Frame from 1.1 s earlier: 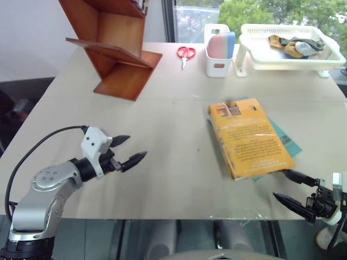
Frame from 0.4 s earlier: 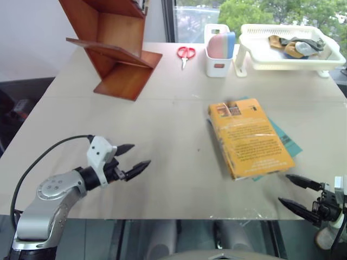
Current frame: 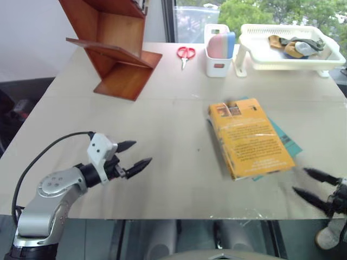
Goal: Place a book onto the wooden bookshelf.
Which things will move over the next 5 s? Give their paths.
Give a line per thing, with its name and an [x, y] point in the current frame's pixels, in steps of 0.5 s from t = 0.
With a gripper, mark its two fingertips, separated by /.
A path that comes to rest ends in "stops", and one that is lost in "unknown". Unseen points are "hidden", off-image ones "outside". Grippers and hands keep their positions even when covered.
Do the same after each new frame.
thick yellow book: [248, 138] [248, 138] [238, 138] [216, 142] [204, 147] [207, 147] [210, 140] [209, 97] [208, 53] [180, 32] [141, 31]
teal book: [253, 138] [253, 138] [240, 137] [224, 137] [214, 140] [217, 142] stops
left gripper: [137, 142]/[152, 158] [144, 130]/[155, 152] [145, 126]/[153, 151] [143, 128]/[152, 151] [146, 132]/[155, 152] [168, 150]/[176, 154] [188, 146]/[193, 143] [186, 104]/[190, 106] [183, 63]/[187, 69] [160, 34]/[162, 44] [133, 26]/[132, 34]
right gripper: [292, 187]/[303, 168] [296, 134]/[314, 132] [265, 131]/[278, 128] [242, 139]/[256, 132] [235, 147]/[250, 136] [272, 162]/[278, 142] [275, 169]/[277, 142] [277, 153]/[278, 129] [280, 138]/[279, 115] [288, 126]/[282, 104] [298, 119]/[287, 95]

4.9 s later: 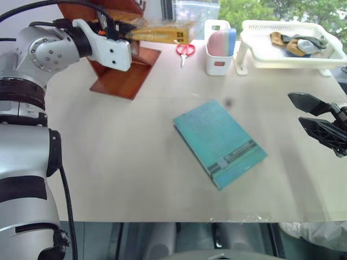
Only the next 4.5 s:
thick yellow book: [145, 31] [112, 29] [118, 38] [120, 41] [128, 38] [113, 34] [112, 36] [113, 37] [112, 38] [105, 36]
left gripper: [137, 26]/[136, 35] [108, 23]/[110, 32] [99, 20]/[110, 39] [87, 15]/[104, 41] [86, 23]/[107, 44] [72, 23]/[94, 41] [55, 16]/[80, 40] [108, 37]/[126, 64] [173, 50]/[186, 74] [159, 39]/[178, 59]
right gripper: [298, 119]/[287, 95] [297, 119]/[287, 95] [296, 120]/[288, 95] [294, 120]/[286, 96] [293, 121]/[286, 97] [291, 121]/[285, 97] [290, 121]/[284, 97] [290, 123]/[284, 99] [294, 122]/[288, 98] [297, 122]/[293, 98]

